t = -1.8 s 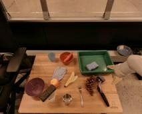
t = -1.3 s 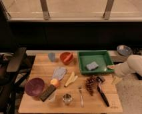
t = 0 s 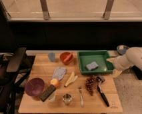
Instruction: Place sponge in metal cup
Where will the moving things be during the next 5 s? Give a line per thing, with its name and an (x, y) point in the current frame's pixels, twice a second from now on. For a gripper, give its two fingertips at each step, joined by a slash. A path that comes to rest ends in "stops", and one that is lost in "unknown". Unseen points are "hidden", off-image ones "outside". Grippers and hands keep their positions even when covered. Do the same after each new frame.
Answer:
robot's right gripper: (112, 77)/(107, 62) (104, 68)/(98, 54) (96, 66)/(88, 54) (96, 67)/(88, 55) (96, 66)/(88, 54) (96, 66)/(89, 55) (97, 68)/(91, 57) (95, 71)/(89, 61) (93, 70)/(90, 65) (93, 65)/(93, 64) (92, 62)/(92, 62)

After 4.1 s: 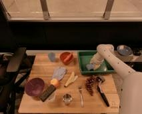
blue sponge: (91, 67) (93, 62) (90, 66) (87, 71) (86, 73) (84, 76) (78, 85) (73, 90) (71, 93) (69, 95) (66, 98)
robot's right gripper: (93, 69)/(90, 65) (94, 64)/(93, 63) (91, 63)/(91, 63) (88, 72)/(88, 71) (88, 72)/(87, 72) (85, 75)/(85, 74) (79, 84)/(78, 83) (73, 90)/(73, 89) (73, 91)/(72, 90) (68, 95)/(67, 94) (70, 101)/(62, 95)

